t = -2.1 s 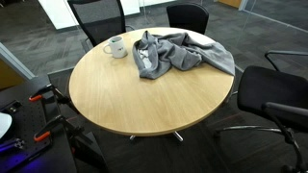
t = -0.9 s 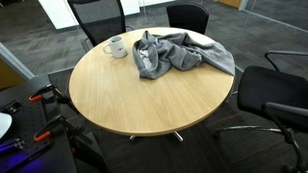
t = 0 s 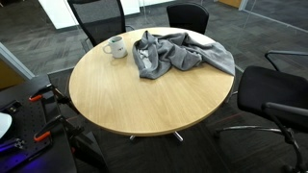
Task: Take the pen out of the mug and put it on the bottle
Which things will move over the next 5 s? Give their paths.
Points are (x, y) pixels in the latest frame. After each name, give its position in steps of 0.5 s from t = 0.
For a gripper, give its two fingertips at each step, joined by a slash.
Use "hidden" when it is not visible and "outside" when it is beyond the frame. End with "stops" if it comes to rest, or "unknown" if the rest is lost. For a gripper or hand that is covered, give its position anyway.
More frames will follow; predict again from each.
gripper: outside outside outside/(76, 2) outside/(77, 3) outside/(88, 6) (108, 7)/(97, 12) (112, 16)/(100, 20) (113, 25)/(100, 27) (113, 34)/(102, 35) (111, 36)/(106, 37) (113, 37)/(108, 37)

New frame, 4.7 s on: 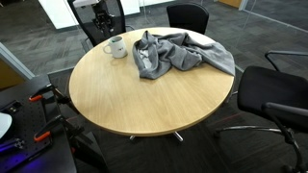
green-capped pen: (118, 48) (118, 48) (118, 48) (118, 48) (118, 47) (117, 44) (114, 38) (103, 21) (92, 11) (89, 20) (91, 32)
gripper: (112, 36)/(107, 37) (114, 37)/(109, 38) (117, 40)/(112, 40) (117, 42)/(113, 42) (118, 43)/(113, 43) (117, 42)/(115, 42) (113, 35)/(111, 35) (100, 16)/(98, 16) (87, 4)/(85, 5) (83, 14)/(81, 15) (85, 28)/(85, 28)

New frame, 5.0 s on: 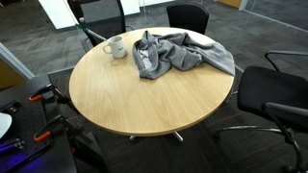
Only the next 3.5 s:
green-capped pen: (91, 32) (93, 33) (102, 40) (105, 49) (108, 59) (112, 67) (114, 69) (114, 69)
gripper: (85, 28)/(85, 28) (88, 28)/(87, 28) (94, 36)/(95, 36) (100, 50)/(101, 49) (102, 60)/(103, 59) (104, 63)/(106, 62) (103, 59)/(107, 56) (97, 46)/(103, 42)

